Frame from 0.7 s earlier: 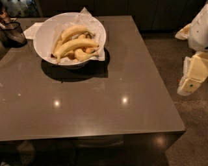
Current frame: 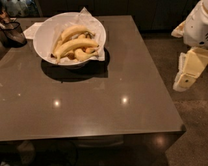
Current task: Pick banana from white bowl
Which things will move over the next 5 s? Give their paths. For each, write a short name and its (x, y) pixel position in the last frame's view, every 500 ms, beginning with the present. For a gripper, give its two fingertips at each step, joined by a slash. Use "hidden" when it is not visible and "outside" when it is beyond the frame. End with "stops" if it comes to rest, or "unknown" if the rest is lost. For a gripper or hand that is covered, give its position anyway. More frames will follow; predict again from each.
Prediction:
robot gripper: (178, 89)/(173, 34) (165, 79)/(159, 27) (152, 69)/(145, 20) (138, 59)/(129, 12) (131, 54)/(121, 7) (127, 52)/(117, 5) (120, 48)/(110, 3) (112, 44)/(102, 1) (103, 41)/(92, 1) (94, 39)/(82, 6) (87, 39)/(77, 11)

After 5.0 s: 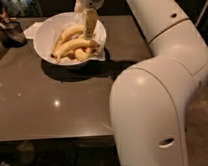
robot gripper: (87, 39)/(77, 11) (84, 40)/(76, 16) (83, 42)/(76, 21) (83, 45)/(77, 24) (82, 48)/(77, 28) (80, 48)/(75, 29) (77, 50)/(73, 32) (75, 51)/(72, 35) (72, 52)/(70, 38) (73, 50)/(71, 40) (73, 48)/(71, 38)

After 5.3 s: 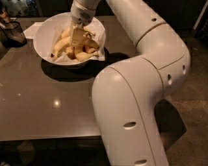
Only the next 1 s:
long yellow banana: (74, 42) (72, 39) (71, 36)
robot gripper: (73, 46)/(72, 36) (72, 43)/(70, 33) (70, 41)/(68, 30)

